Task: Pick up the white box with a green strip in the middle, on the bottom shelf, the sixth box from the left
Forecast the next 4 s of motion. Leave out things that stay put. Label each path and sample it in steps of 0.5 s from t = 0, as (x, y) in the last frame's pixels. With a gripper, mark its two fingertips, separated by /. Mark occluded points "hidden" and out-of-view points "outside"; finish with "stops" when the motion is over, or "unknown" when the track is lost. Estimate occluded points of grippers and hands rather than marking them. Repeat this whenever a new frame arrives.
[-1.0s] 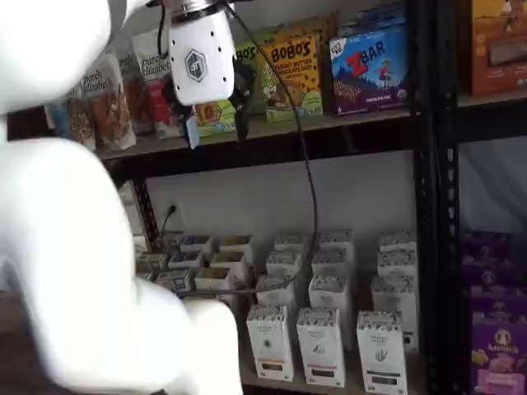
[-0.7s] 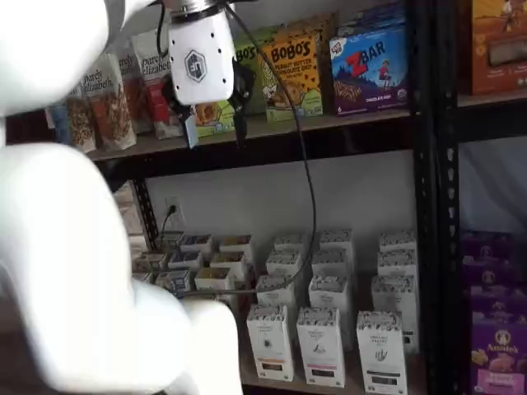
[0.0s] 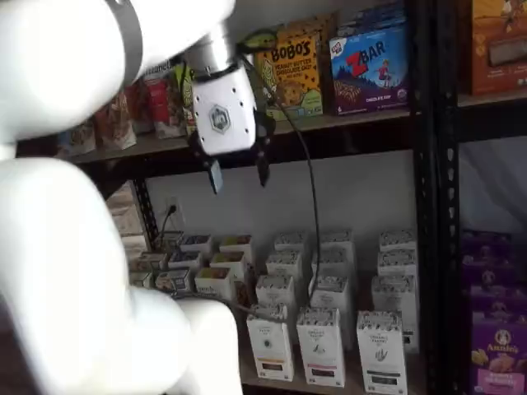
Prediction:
gripper: (220, 185)/(263, 180) (251, 231)/(291, 225) (270, 262)/(309, 257) (285, 287)/(323, 285) (297, 311)/(335, 308) (304, 323)/(341, 322) (310, 329)/(346, 327) (314, 328)/(349, 327) (330, 323)/(364, 321)

